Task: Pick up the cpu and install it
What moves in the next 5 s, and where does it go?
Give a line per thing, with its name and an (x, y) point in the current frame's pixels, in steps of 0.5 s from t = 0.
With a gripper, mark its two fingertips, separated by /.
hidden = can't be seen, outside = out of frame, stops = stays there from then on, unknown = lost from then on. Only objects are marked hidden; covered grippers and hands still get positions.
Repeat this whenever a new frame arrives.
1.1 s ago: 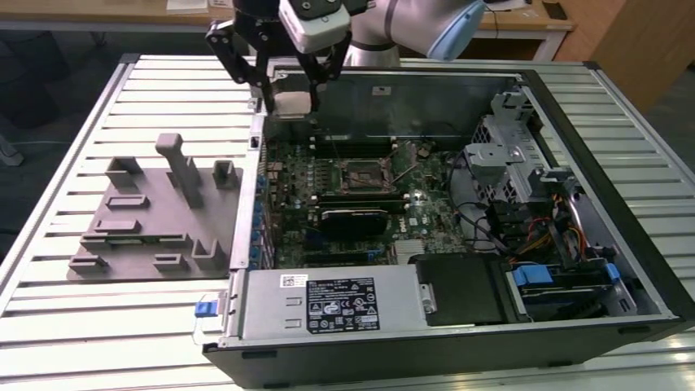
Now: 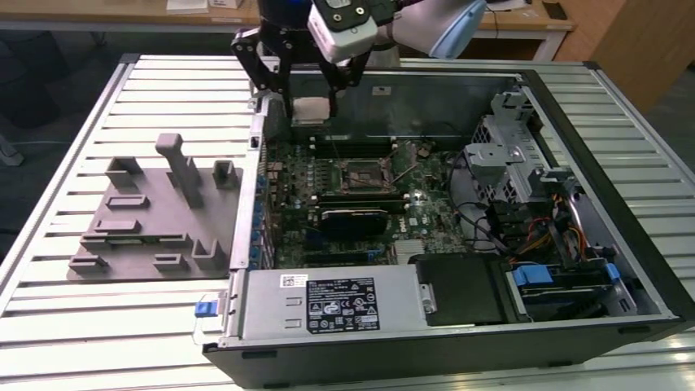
silver square CPU: (311, 109) (317, 112) (324, 116) (331, 120) (338, 123) (344, 128) (348, 133) (351, 138) (354, 142) (357, 146) (360, 149)
gripper: (331, 112)/(294, 114) (338, 115)/(301, 116) (346, 118)/(309, 119) (353, 122)/(317, 123) (358, 126)/(323, 127) (363, 131)/(328, 132) (366, 136)/(332, 137) (369, 141)/(335, 142) (371, 146)/(338, 147) (375, 150)/(342, 151) (378, 154)/(346, 154)

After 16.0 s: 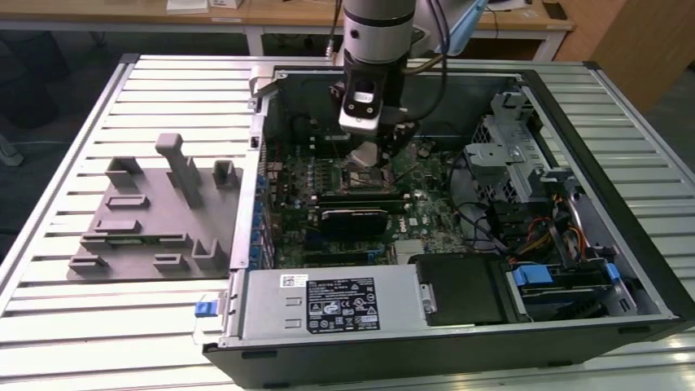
gripper: (380, 165)/(359, 150) (380, 165)/(359, 150) (379, 166)/(360, 150) (378, 167)/(361, 150) (377, 168)/(361, 150) (376, 170)/(363, 151) (374, 171)/(363, 151) (373, 172)/(364, 152) stops

